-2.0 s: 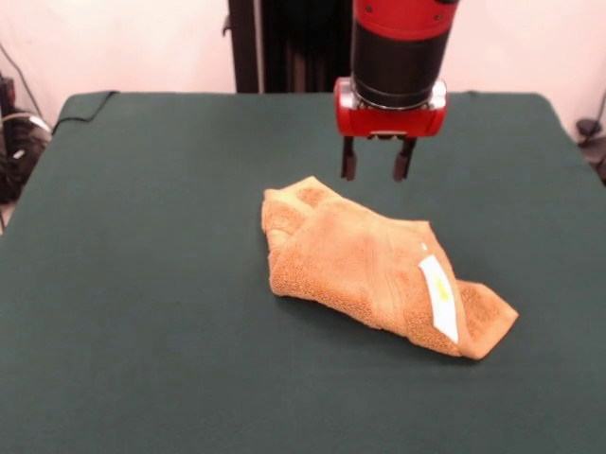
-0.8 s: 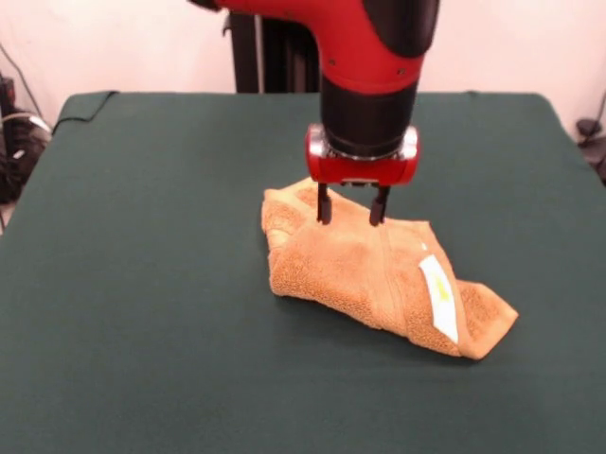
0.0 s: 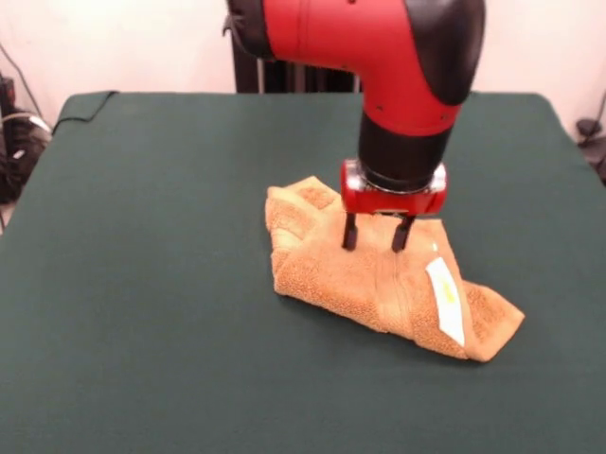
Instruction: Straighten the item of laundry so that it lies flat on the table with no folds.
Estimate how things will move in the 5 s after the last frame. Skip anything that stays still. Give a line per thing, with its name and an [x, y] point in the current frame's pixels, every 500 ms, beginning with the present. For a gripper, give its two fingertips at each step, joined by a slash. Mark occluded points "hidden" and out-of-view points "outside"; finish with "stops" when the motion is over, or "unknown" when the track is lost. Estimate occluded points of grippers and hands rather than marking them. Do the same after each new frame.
gripper: [399, 251]/[364, 250] [427, 238]/[395, 238] [404, 225]/[404, 225] [391, 224]/[391, 224] [392, 219]/[392, 219] [412, 218]/[381, 217] [413, 218]/[381, 217] [420, 213]/[387, 212] [431, 198]/[396, 197] [429, 195]/[392, 194] [405, 216]/[368, 214]

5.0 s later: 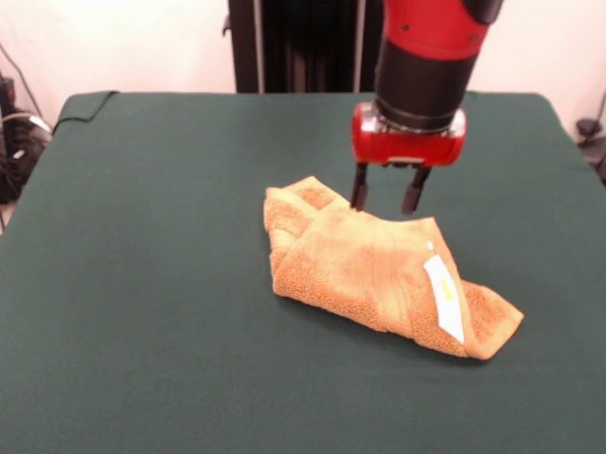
orange towel: [380, 270] [380, 270] [380, 270] [380, 271] [380, 271] [382, 270] [382, 270] [382, 266] [389, 250] [401, 220] [355, 197]
gripper: [406, 215]/[368, 213] [388, 254]/[350, 251] [387, 274]/[350, 271] [390, 276]/[353, 273] [389, 276]/[356, 274] [375, 274]/[375, 274] [375, 274]/[375, 274] [377, 259]/[377, 259] [383, 199]/[383, 199] [386, 149]/[386, 149] [310, 133]/[310, 133]

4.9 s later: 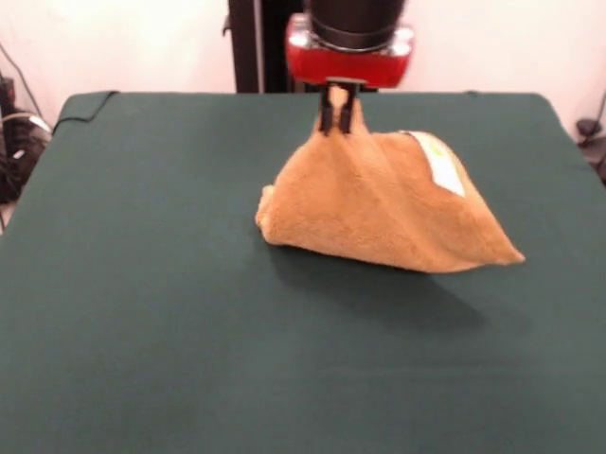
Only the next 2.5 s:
orange towel: [378, 199] [265, 188] [200, 183] [192, 185] [185, 173] [159, 161]
gripper: [331, 135]/[331, 135] [229, 127]/[229, 127] [157, 122]/[157, 122] [159, 123]/[159, 123] [145, 110]/[145, 110] [121, 90]/[121, 90]

